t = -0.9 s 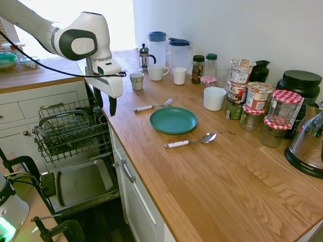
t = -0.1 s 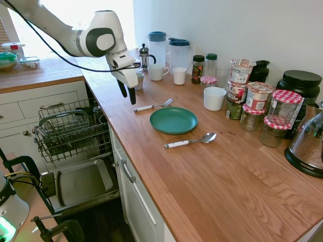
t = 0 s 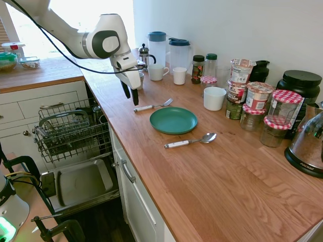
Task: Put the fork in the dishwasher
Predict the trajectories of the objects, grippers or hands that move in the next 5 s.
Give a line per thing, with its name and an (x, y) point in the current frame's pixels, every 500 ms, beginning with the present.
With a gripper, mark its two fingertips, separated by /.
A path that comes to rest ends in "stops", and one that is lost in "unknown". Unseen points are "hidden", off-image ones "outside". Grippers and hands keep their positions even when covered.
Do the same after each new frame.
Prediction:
fork with white handle: (153, 106) (153, 106) (153, 106) (153, 106) (154, 106) (141, 101) (123, 95) (100, 91) (77, 94) (54, 97) (55, 102)
gripper: (135, 103)/(128, 97) (144, 110)/(138, 103) (146, 111)/(140, 104) (145, 110)/(142, 105) (145, 110)/(144, 107) (138, 103)/(137, 102) (117, 88)/(116, 88) (92, 82)/(91, 82) (71, 85)/(69, 84) (52, 90)/(50, 90) (56, 93)/(55, 93)

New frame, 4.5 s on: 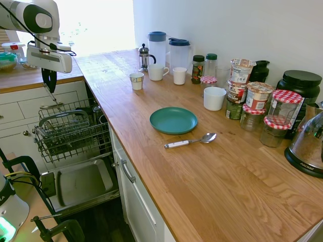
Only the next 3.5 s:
fork with white handle: (52, 97) (56, 102) (59, 107) (61, 111) (64, 114) (66, 116) (68, 118) (68, 119)
gripper: (51, 91)/(50, 90) (57, 93)/(55, 93) (60, 100)/(59, 100) (62, 104)/(61, 104) (62, 105)/(61, 105) (66, 109)/(65, 109) (69, 111)/(68, 111) (70, 111)/(69, 111)

